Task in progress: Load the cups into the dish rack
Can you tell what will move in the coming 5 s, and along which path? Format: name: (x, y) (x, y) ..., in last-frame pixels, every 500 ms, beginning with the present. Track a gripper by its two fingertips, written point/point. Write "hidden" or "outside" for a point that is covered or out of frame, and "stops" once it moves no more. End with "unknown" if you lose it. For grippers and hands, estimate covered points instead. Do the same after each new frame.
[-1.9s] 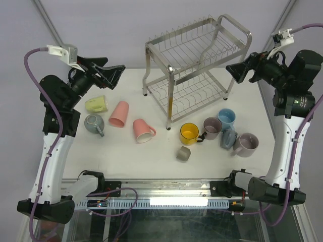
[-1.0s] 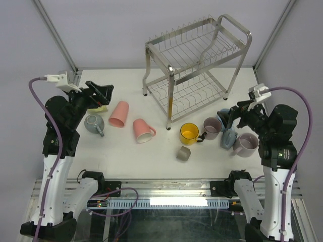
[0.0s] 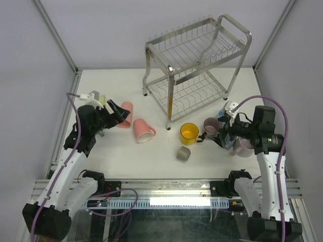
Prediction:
pink mug with handle: (143, 131) (143, 131) (143, 130) (143, 130) (146, 130) (151, 131) (161, 132) (174, 130) (183, 125) (189, 124) (189, 123)
robot's left gripper: (118, 117)/(129, 112) (133, 140)/(149, 139) (129, 139)/(144, 140) (133, 134)/(144, 135) (138, 132)/(140, 132) (140, 132)/(141, 133) (152, 131)/(153, 132) (168, 120)/(169, 122) (176, 116)/(177, 117) (183, 117)/(184, 118) (182, 115)/(183, 117)
robot's right gripper: (208, 136)/(217, 120) (206, 138)/(214, 121) (205, 142)/(214, 127) (204, 142)/(213, 127) (203, 141)/(212, 127) (201, 141)/(209, 127) (198, 137)/(202, 128) (195, 139)/(198, 132) (192, 142)/(193, 130) (191, 131)/(191, 129) (190, 132)/(190, 132)

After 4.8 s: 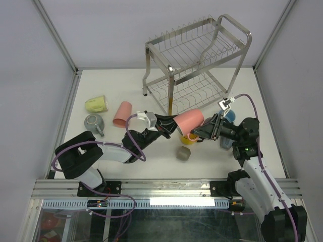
pink mug with handle: (189, 123) (188, 124) (193, 116) (196, 111) (200, 105) (200, 94) (202, 87) (204, 89) (203, 87) (201, 82) (199, 78)
robot's left gripper: (183, 116)/(183, 117) (179, 116)/(183, 121) (161, 114)/(172, 125) (145, 101)/(159, 109) (130, 98)/(146, 105) (125, 101)/(142, 108) (125, 101)/(142, 108) (124, 102)/(141, 109) stops
robot's right gripper: (190, 131)/(191, 130) (190, 133)/(190, 133) (195, 125)/(196, 124) (205, 118)/(207, 116) (208, 111)/(209, 109) (204, 105)/(206, 104) (208, 90)/(209, 89) (212, 93)/(213, 91) (208, 91)/(209, 90) (206, 87)/(207, 86) (203, 83)/(205, 82)

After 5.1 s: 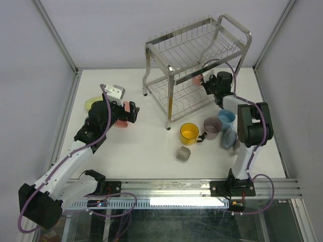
pink mug with handle: (199, 78) (197, 77) (196, 77) (199, 73) (200, 69) (199, 66) stops
robot's left gripper: (122, 102)/(139, 108) (121, 102)/(139, 108) (121, 102)/(139, 108) (122, 103)/(139, 109) (122, 102)/(139, 108) (122, 102)/(139, 108) (122, 102)/(139, 108) (125, 107)/(141, 111) (128, 116)/(141, 117) stops
robot's right gripper: (203, 84)/(205, 83) (201, 82)/(204, 80) (200, 81)/(202, 80) (202, 76)/(204, 76) (203, 71)/(205, 71) (201, 69)/(204, 69) (200, 69)/(208, 66) (195, 76)/(206, 69) (194, 88)/(199, 84) (198, 75)/(198, 75) (202, 74)/(202, 74)

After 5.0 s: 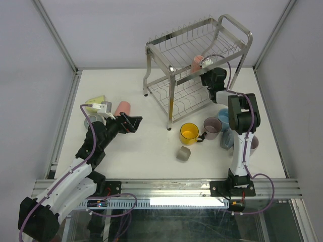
tall pink tumbler: (121, 114) (121, 114) (121, 114) (121, 114) (121, 114) (121, 114) (121, 114) (121, 113) (124, 107) (135, 108) (160, 119)
robot's left gripper: (128, 116)/(141, 117) (128, 116)/(141, 117) (127, 116)/(141, 117) (126, 116)/(140, 117) (124, 121)/(134, 116) (117, 126)/(127, 119) (118, 122)/(127, 114) (122, 118)/(125, 114) (129, 112)/(129, 112) (136, 118)/(137, 118) (158, 132)/(158, 133)
robot's right gripper: (202, 74)/(202, 74) (204, 72)/(204, 71) (193, 83)/(196, 80) (195, 91)/(198, 87) (195, 106)/(196, 100) (191, 120)/(190, 112) (192, 130)/(190, 122) (191, 131)/(190, 121) (191, 129)/(190, 119) (193, 120)/(192, 110) (196, 115)/(193, 102)

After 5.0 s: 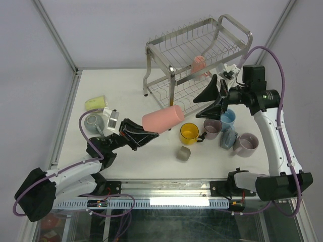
tall pink tumbler: (163, 119) (175, 119) (180, 114) (185, 108) (186, 105) (186, 104) (190, 106) (201, 102) (207, 97) (207, 90) (206, 86)
robot's left gripper: (159, 132)/(159, 133) (174, 133)/(174, 133) (176, 127)/(176, 127) (185, 123)/(185, 124) (188, 119)/(188, 120) (186, 116)/(188, 119) (173, 121)/(179, 134) (152, 112)/(165, 123) (136, 102)/(152, 107) (126, 107)/(143, 116) (126, 109)/(143, 118)
robot's right gripper: (196, 115)/(194, 101) (197, 109)/(197, 94) (194, 110)/(196, 103) (190, 106)/(190, 100) (188, 101)/(187, 96) (188, 99)/(187, 94) (191, 101)/(193, 94) (201, 98)/(208, 89) (203, 95)/(211, 86) (202, 89)/(211, 82) (201, 85)/(210, 78)

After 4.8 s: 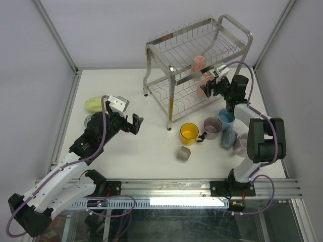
tall pink tumbler: (206, 87) (205, 85) (204, 83) (204, 82) (203, 81) (201, 79) (201, 78) (201, 77) (203, 75) (205, 71) (205, 70)
robot's right gripper: (202, 85)/(211, 79) (200, 85)/(210, 79) (200, 82)/(209, 77) (201, 80)/(210, 75) (198, 81)/(211, 74) (197, 83)/(210, 76) (200, 92)/(208, 83) (198, 88)/(198, 87) (196, 83)/(197, 82) (200, 77)/(201, 76) (200, 76)/(202, 74)

